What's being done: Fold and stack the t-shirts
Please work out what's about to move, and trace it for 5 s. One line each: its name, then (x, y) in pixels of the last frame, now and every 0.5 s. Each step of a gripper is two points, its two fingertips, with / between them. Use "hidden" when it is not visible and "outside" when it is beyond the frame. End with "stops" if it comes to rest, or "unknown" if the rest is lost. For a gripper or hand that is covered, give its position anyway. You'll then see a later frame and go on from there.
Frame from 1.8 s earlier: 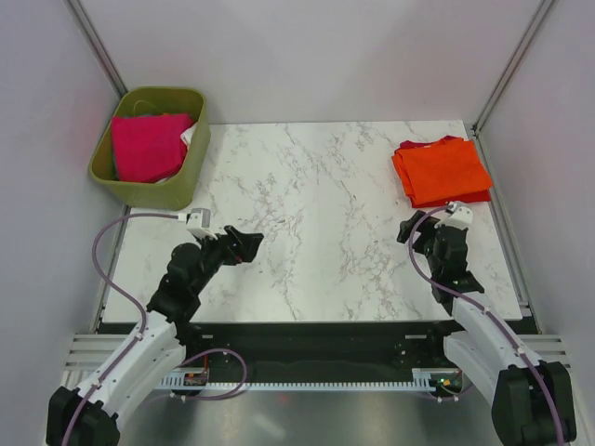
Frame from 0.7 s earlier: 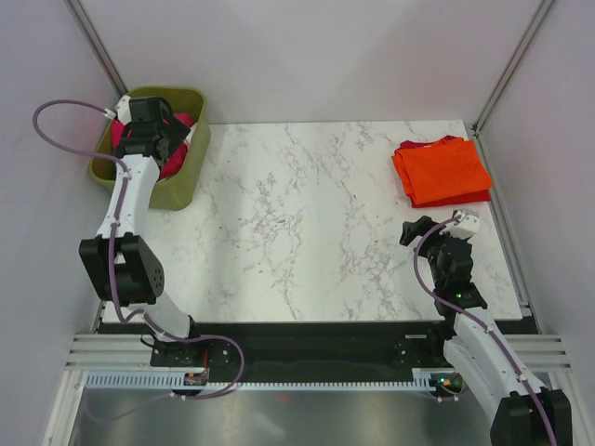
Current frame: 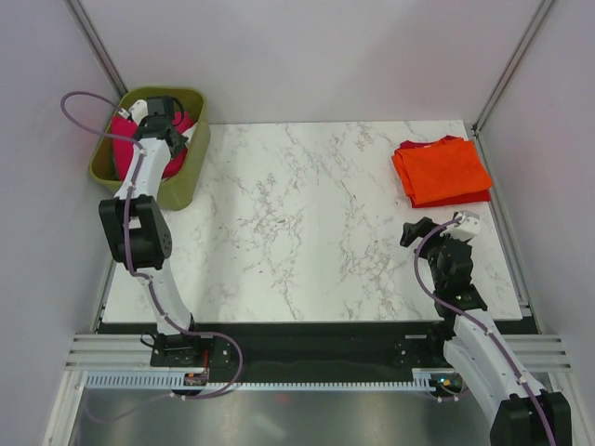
magenta t-shirt: (150, 147) (167, 119) (229, 164) (292, 210) (326, 236) (326, 236) (326, 236) (327, 234) (331, 238) stops
robot's left gripper: (175, 150)/(175, 150) (144, 104)/(144, 104) (257, 129)/(265, 121) (251, 237)/(268, 223) (265, 232)/(283, 224) (253, 228)/(270, 218) (254, 231)/(270, 222) (275, 232)/(288, 225) (288, 233)/(298, 229) (286, 233)/(297, 230) (297, 237)/(300, 236)
robot's right gripper: (405, 224)/(432, 233) (405, 224)/(431, 233) (406, 224)/(432, 234) (395, 223)/(412, 230) (335, 216)/(353, 219) (287, 201)/(306, 200) (301, 207)/(301, 207) (341, 214)/(341, 214) (372, 260)/(372, 260) (371, 275)/(371, 275) (373, 277)/(373, 277)

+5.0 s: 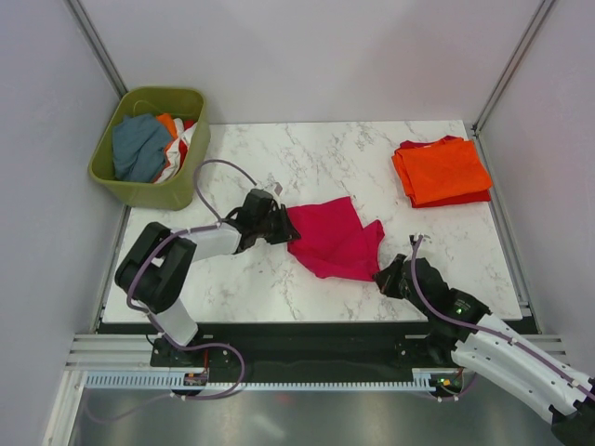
magenta t-shirt: (334, 240) (327, 242) (298, 231) (310, 226) stops
robot's left gripper: (298, 237)/(300, 236) (289, 214)/(289, 214) (211, 166)/(211, 166) (175, 185)/(189, 171) (196, 240)/(214, 221) (222, 235)/(242, 218) (218, 235)/(239, 218) (226, 244)/(245, 230) (245, 246)/(268, 239) (263, 239)/(286, 240) (272, 241)/(290, 244)
robot's right gripper: (373, 277)/(373, 277) (379, 270)/(379, 270) (393, 233)/(393, 233) (420, 172)/(437, 182) (386, 227)/(410, 233) (362, 197)/(381, 199) (367, 176)/(379, 179) (371, 184)/(371, 184) (384, 183)/(384, 183) (405, 209)/(405, 209) (409, 205)/(409, 205)

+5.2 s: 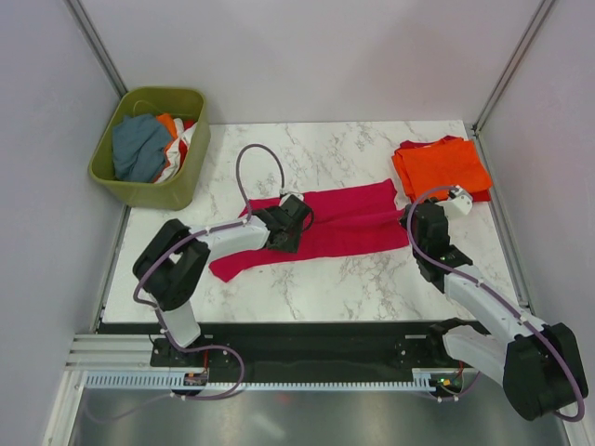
magenta t-shirt: (314, 225) (314, 226) (314, 227) (321, 225) (330, 223) (334, 223) stops
robot's left gripper: (275, 244)/(290, 247) (275, 237)/(276, 237) (274, 233)/(281, 234) (266, 223)/(266, 223) (206, 188)/(213, 182) (243, 208)/(255, 203) (261, 224)/(274, 225) (259, 233)/(259, 233) (217, 256)/(227, 251) (228, 235)/(242, 229) (236, 219)/(246, 215)
robot's right gripper: (408, 206)/(408, 206) (410, 206)/(410, 206) (414, 208)/(414, 208) (418, 210)/(418, 210) (465, 213)/(465, 213) (468, 215)/(468, 215) (464, 215)/(464, 215) stops

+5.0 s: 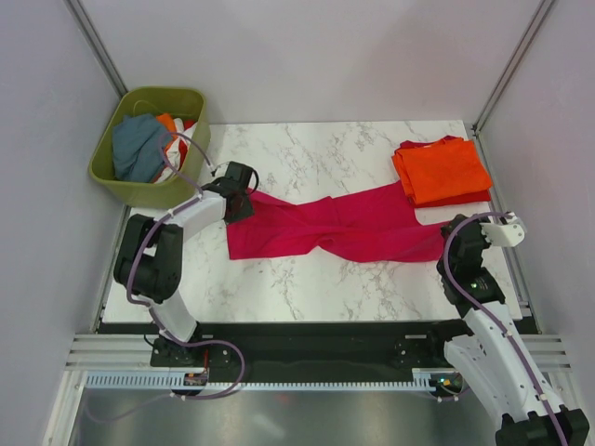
magenta t-shirt: (336, 227) (336, 227) (336, 227) (336, 227) (335, 227) (334, 227) (331, 214) (328, 197) (364, 246) (327, 231) (313, 181)
robot's left gripper: (236, 219)/(246, 215) (237, 222)/(241, 221) (238, 225)/(244, 223) (240, 223)/(240, 223) (239, 208)/(239, 208) (234, 241)/(234, 241) (235, 220)/(235, 220) (202, 167)/(202, 167) (135, 158)/(135, 158) (194, 147)/(194, 147) (159, 31)/(159, 31)
robot's right gripper: (460, 216)/(460, 216) (459, 215)/(459, 215) (459, 215)/(459, 215) (455, 214)/(455, 214) (434, 206)/(434, 206) (439, 206)/(439, 206) (417, 194)/(417, 194) (460, 127)/(460, 127) outside (444, 89)/(444, 89) outside

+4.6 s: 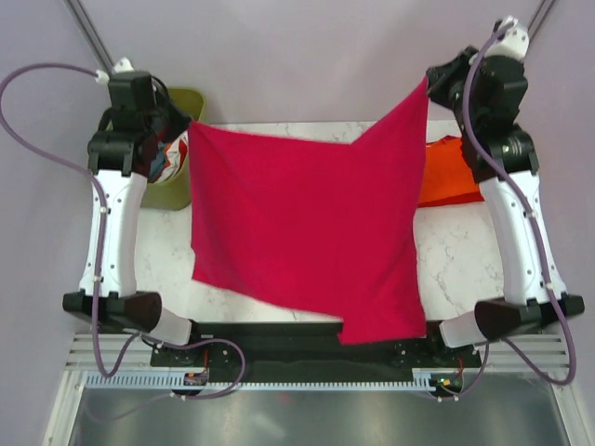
magenta t-shirt: (314, 219) (312, 167) (313, 150) (314, 181) (311, 191) stops
robot's left gripper: (188, 116)/(188, 116) (168, 41)/(168, 41) (214, 171)/(214, 171) (189, 188)/(189, 188) (199, 234)/(199, 234) (203, 245)/(203, 245) (200, 224)/(200, 224) (198, 203)/(198, 203) (200, 202)/(200, 202) (202, 204)/(202, 204) (197, 202)/(205, 192)
robot's right gripper: (433, 68)/(433, 68) outside (417, 139)/(417, 139) (405, 187)/(405, 187) (423, 223)/(423, 223) (421, 234)/(421, 234) (423, 193)/(423, 193) (418, 162)/(418, 162) (412, 152)/(412, 152) (400, 156)/(400, 156) (395, 159)/(411, 169)

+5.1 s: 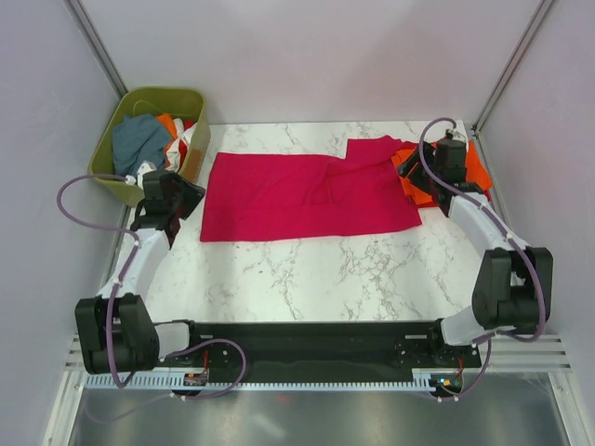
robot's left gripper: (194, 200)/(202, 189) (201, 238)/(207, 229) (205, 245)/(209, 235) (207, 244)/(210, 235) (210, 244)/(212, 238) (205, 237)/(205, 237) (195, 239)/(195, 239) (196, 242)/(196, 242) (195, 242)/(195, 242) (195, 244)/(195, 244) (191, 230)/(191, 230)
robot's right gripper: (399, 168)/(414, 178) (408, 221)/(418, 231) (411, 220)/(419, 230) (414, 221)/(420, 229) (416, 225)/(416, 225) (417, 221)/(417, 221) (409, 219)/(418, 233) (407, 233)/(414, 245) (404, 230)/(408, 236) (410, 226)/(410, 226) (417, 211)/(417, 211)

